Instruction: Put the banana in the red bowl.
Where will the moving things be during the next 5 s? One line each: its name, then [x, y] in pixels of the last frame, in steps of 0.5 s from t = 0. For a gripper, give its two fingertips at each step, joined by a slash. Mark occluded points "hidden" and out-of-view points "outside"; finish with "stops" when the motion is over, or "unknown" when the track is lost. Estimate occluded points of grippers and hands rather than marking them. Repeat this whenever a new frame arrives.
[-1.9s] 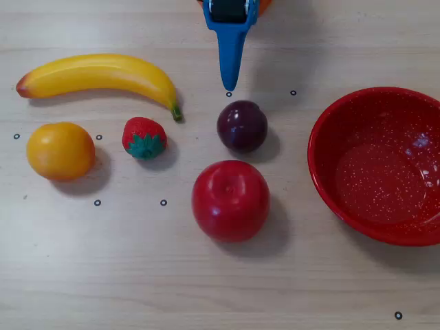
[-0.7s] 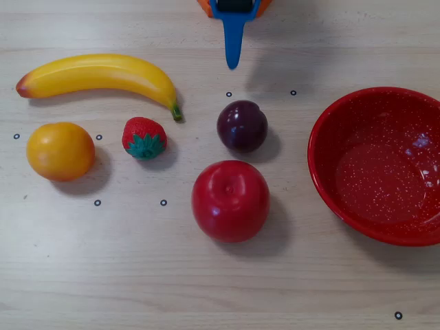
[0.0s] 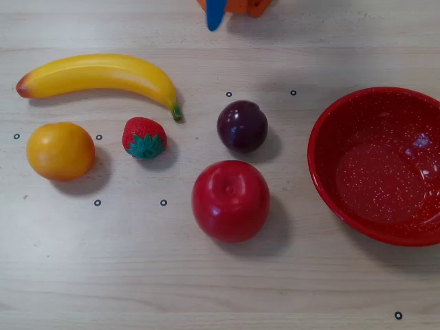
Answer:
blue robot gripper: [212, 29]/[214, 26] [157, 19]/[160, 14] [118, 22]/[121, 13] [99, 42]/[100, 24] [89, 78]/[95, 29] [94, 91]/[105, 35] [91, 111]/[102, 53] [94, 116]/[103, 56] [96, 115]/[104, 56] [99, 108]/[103, 57] [102, 93]/[100, 56]

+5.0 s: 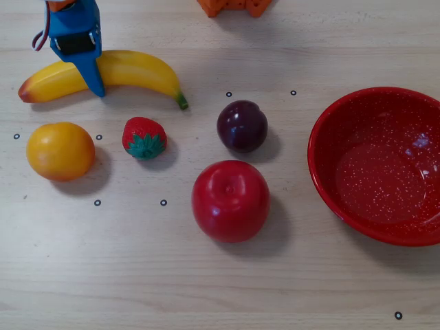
yellow banana: [103, 72] [104, 36] [195, 55] [286, 74] [377, 93] [391, 115] [405, 137] [409, 141] [408, 137] stops
blue robot gripper: [102, 96]/[100, 58] [102, 62]/[102, 25] [191, 82]/[176, 45] [279, 103]/[250, 66] [367, 124]/[324, 87] [377, 122]/[342, 98] [387, 120]/[360, 110] [331, 105]/[323, 100] [252, 94]/[254, 88] [226, 98]/[228, 90] [225, 95]/[227, 89]

